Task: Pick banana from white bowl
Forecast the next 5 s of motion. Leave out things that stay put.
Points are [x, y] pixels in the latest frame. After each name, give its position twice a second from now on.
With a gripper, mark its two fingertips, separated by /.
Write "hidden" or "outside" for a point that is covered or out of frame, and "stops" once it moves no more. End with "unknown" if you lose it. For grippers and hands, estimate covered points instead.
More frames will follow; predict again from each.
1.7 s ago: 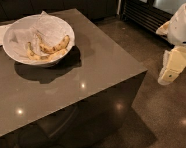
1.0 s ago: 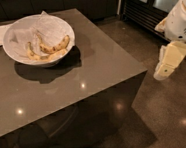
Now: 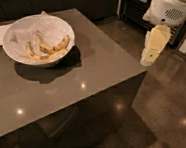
robot gripper with yellow fingers: [145, 64]/[144, 18] [133, 57]/[133, 14] [120, 50]/[122, 9] [107, 45]/[109, 6] [97, 42]/[99, 5] [90, 40]/[91, 3] [81, 37]/[83, 2] [71, 33]/[73, 1] [64, 31]/[66, 1] [60, 33]/[61, 5] [57, 35]/[57, 10]

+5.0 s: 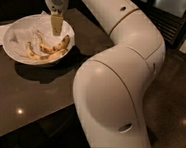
robot gripper with yellow fingers: [57, 35]/[57, 10] [54, 39]/[53, 15] [51, 43]/[50, 20] [50, 45]/[49, 24] [50, 47]/[49, 27] [51, 48]/[49, 29] [52, 49]/[50, 31] [52, 50]/[50, 32] [53, 51]/[51, 33] [53, 51]/[52, 35] [53, 52]/[52, 37]

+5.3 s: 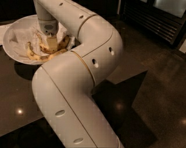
brown-spotted banana: [54, 47] [54, 47] [54, 47] [53, 46] [53, 43] [53, 40] [52, 39] [56, 38] [59, 38] [65, 44] [67, 44]
robot gripper with yellow fingers: [54, 52]/[53, 41] [54, 52]/[54, 44] [55, 51]/[54, 45] [55, 51]/[55, 45] [56, 48]/[56, 42] [57, 46]/[56, 40] [56, 45]/[56, 38] [60, 45]/[59, 38] [63, 45]/[63, 38] [67, 52]/[68, 44] [70, 52]/[70, 44]

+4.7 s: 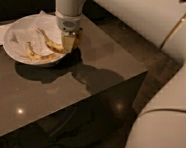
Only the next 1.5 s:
brown-spotted banana: [64, 45] [69, 43] [75, 45] [81, 47]
robot gripper with yellow fingers: [67, 52]/[67, 45] [71, 51]/[72, 44] [77, 54]/[78, 45] [81, 56]/[82, 48]

